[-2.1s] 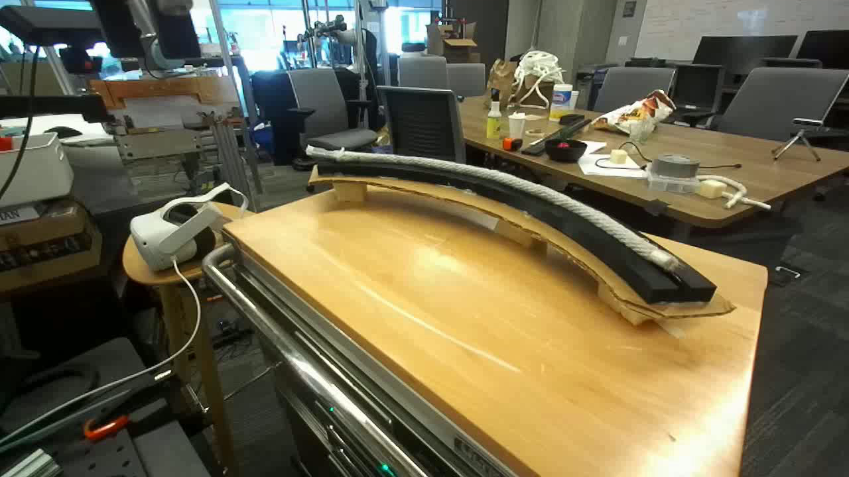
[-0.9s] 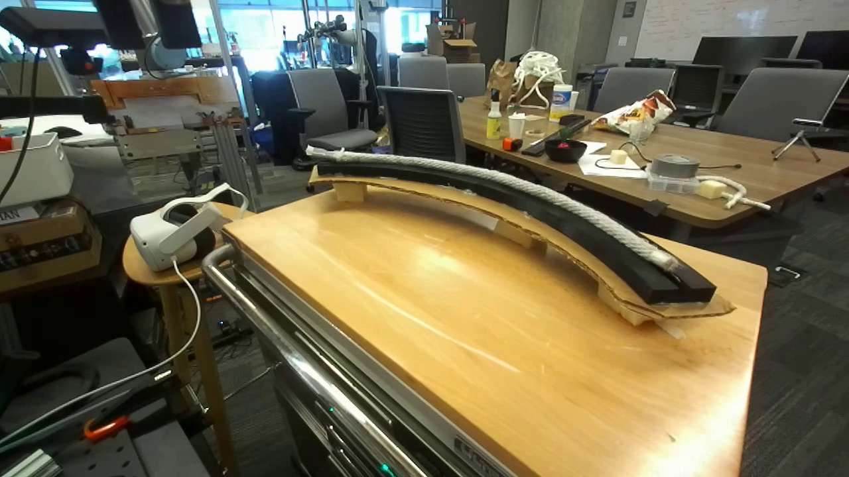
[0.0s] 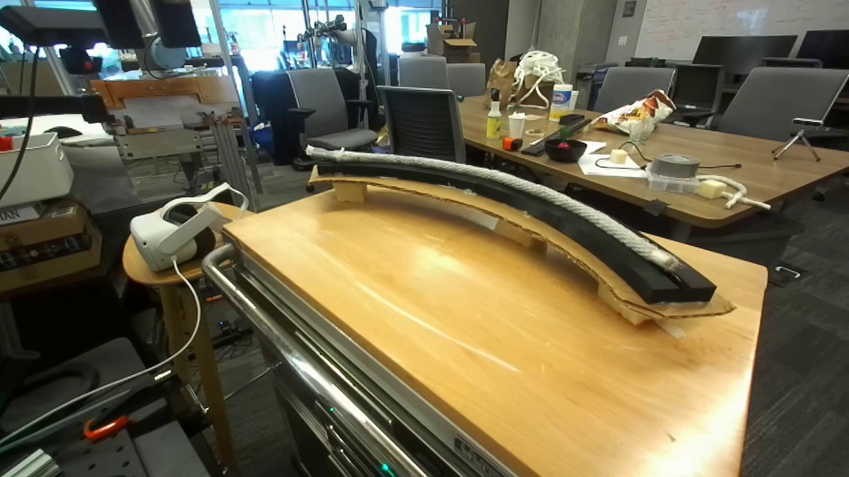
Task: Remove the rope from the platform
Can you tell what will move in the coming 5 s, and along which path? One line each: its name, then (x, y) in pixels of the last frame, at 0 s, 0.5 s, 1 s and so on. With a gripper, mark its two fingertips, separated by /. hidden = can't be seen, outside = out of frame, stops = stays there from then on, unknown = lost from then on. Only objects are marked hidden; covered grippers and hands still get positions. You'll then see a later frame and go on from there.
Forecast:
gripper: (181, 48)/(132, 49) (181, 48)/(132, 49) (212, 42)/(146, 51) (214, 6)/(129, 16) (204, 12)/(100, 17) outside (198, 7)/(94, 5) (268, 22)/(175, 15) (259, 16)/(164, 11) (337, 70)/(262, 66) (427, 93)/(370, 88)

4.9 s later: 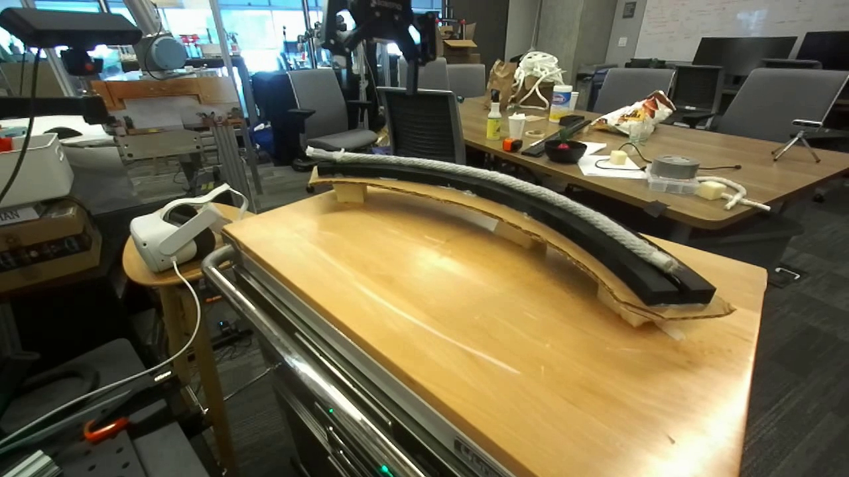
white rope: (507, 183) (507, 183) (507, 183) (507, 183) (507, 183) (507, 183) (506, 183) (504, 182) (493, 183) (475, 185) (454, 223)
gripper: (407, 93)/(347, 88) (430, 99)/(374, 94) (460, 95)/(417, 99) (458, 99)/(418, 103) (481, 124)/(447, 131) (500, 153)/(468, 160) (493, 174)/(471, 176) (483, 175)/(479, 175) (471, 160)/(466, 160) (434, 160)/(428, 158) (409, 220)/(403, 218)

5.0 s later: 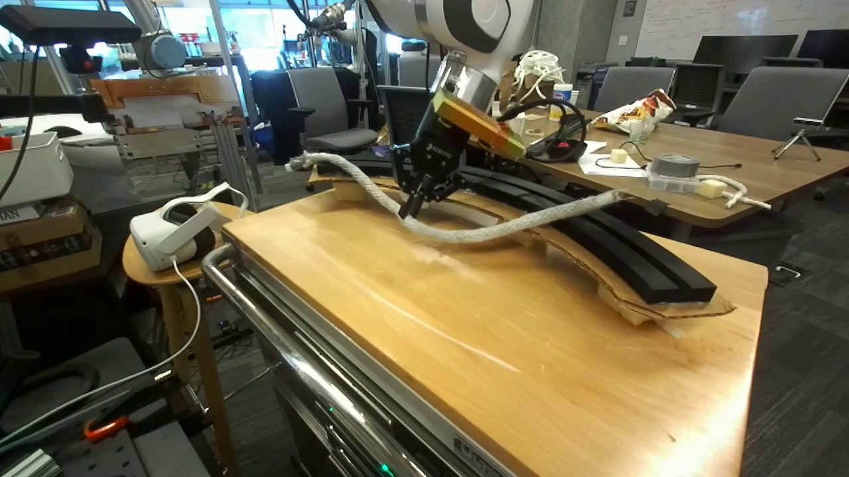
white rope: (454, 223) (464, 255) stops
gripper: (409, 220)/(403, 218) (445, 274)/(431, 271) (471, 264)/(421, 267) (469, 200)/(404, 218) (469, 218)/(404, 234) (500, 171)/(445, 197) (513, 148)/(463, 175) (544, 120)/(509, 146) (588, 139)/(558, 162) (591, 150)/(563, 171) (600, 187)/(577, 201)

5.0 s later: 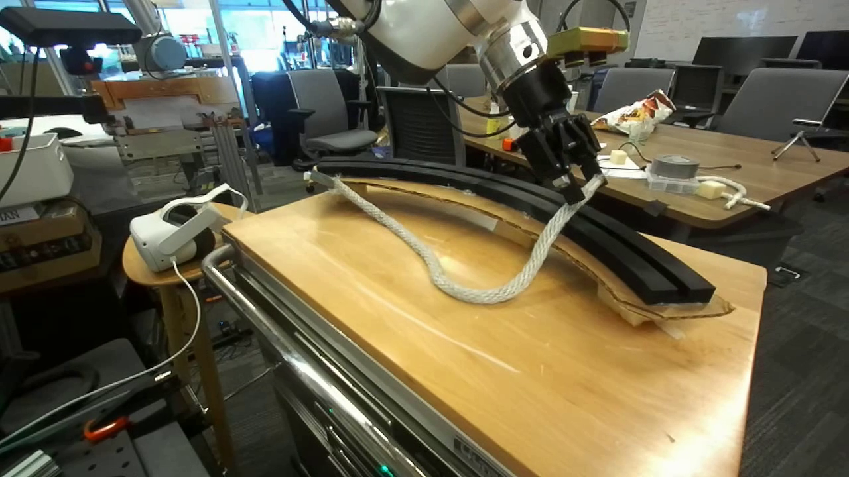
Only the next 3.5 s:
white rope: (467, 257) (438, 262) (408, 267) (378, 271) (345, 269) (387, 272) (428, 274) (428, 274)
gripper: (600, 187)/(577, 201) (602, 202)/(596, 206) (581, 237)/(574, 240) (487, 304)/(477, 304) (439, 335)/(429, 334) (523, 332)/(512, 330) (586, 278)/(550, 275) (561, 203)/(491, 215)

